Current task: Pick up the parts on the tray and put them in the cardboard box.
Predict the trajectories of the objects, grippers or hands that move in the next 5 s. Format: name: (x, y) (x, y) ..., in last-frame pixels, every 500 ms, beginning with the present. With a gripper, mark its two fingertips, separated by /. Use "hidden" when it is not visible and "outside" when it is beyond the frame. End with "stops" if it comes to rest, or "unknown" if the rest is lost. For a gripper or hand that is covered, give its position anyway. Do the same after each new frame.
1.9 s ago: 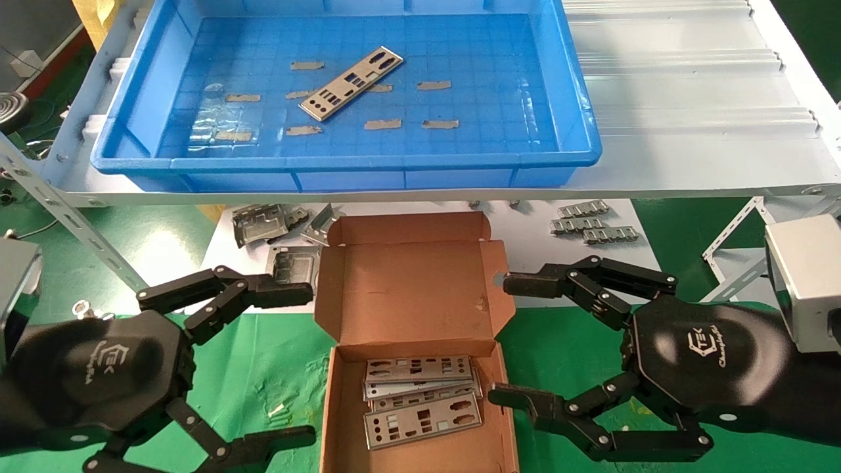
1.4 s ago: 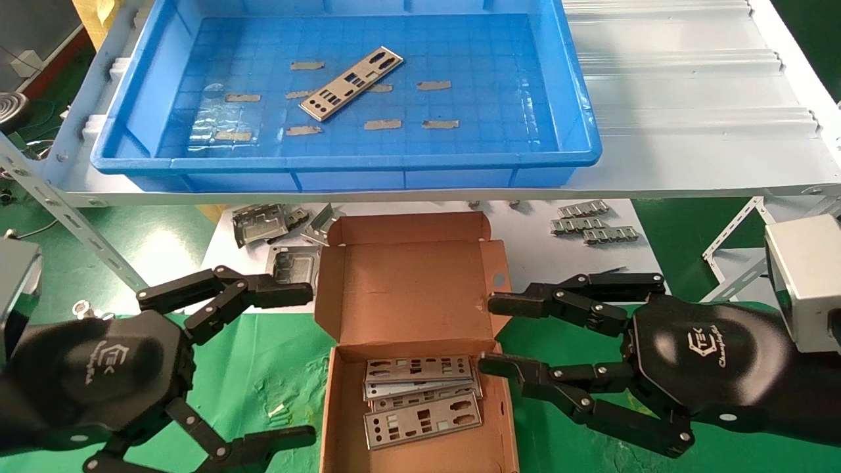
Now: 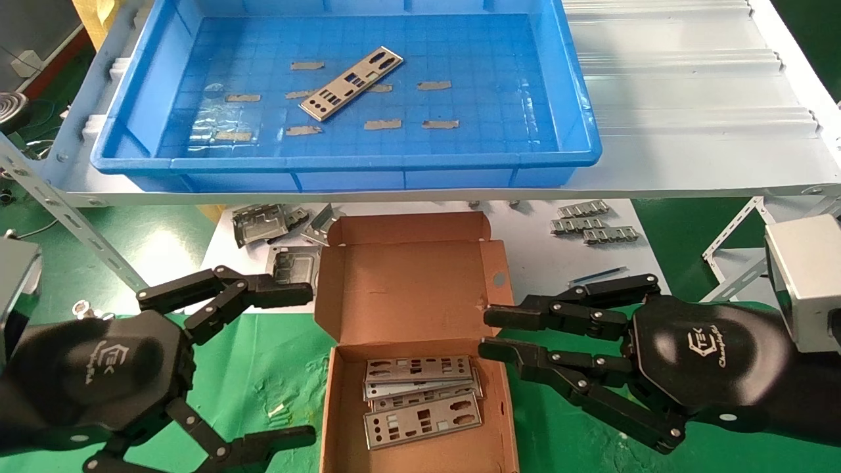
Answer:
metal I/O shield plate: (352, 83) (352, 83) (352, 83) (352, 83) (352, 83) (351, 83) (345, 79) (331, 62) (329, 50) (360, 89) (365, 157)
robot's left gripper: (308, 419)/(305, 305) (308, 420)/(305, 305) (342, 264)/(320, 181) (397, 90)/(361, 48) (386, 74)/(345, 44) (382, 80)/(341, 55) (371, 77)/(338, 55) (353, 55)/(334, 44) (353, 28)/(336, 18) (389, 66)/(377, 50) (380, 144)/(374, 120)
robot's right gripper: (521, 349)/(523, 321) (520, 339)/(521, 330) (520, 337)/(520, 332) (520, 337)/(520, 332) (520, 337)/(520, 332) (520, 342)/(521, 327) (524, 362)/(527, 311) (534, 384)/(538, 296) (540, 392)/(543, 292) stops

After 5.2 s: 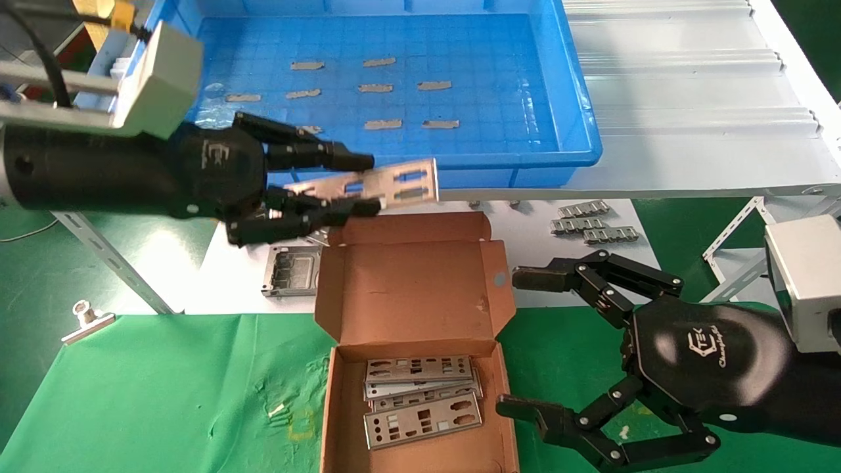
metal I/O shield plate: (360, 192) (378, 336) (409, 370) (416, 376) stops
robot's left gripper: (370, 194)/(366, 166) (396, 335)/(394, 309) (425, 384)/(422, 362) (430, 385)/(426, 362) (440, 412)/(434, 371) (439, 437)/(431, 367) (426, 426)/(416, 349) (399, 408)/(388, 326) (364, 401)/(355, 310) (325, 410)/(320, 303) (304, 423)/(302, 305)

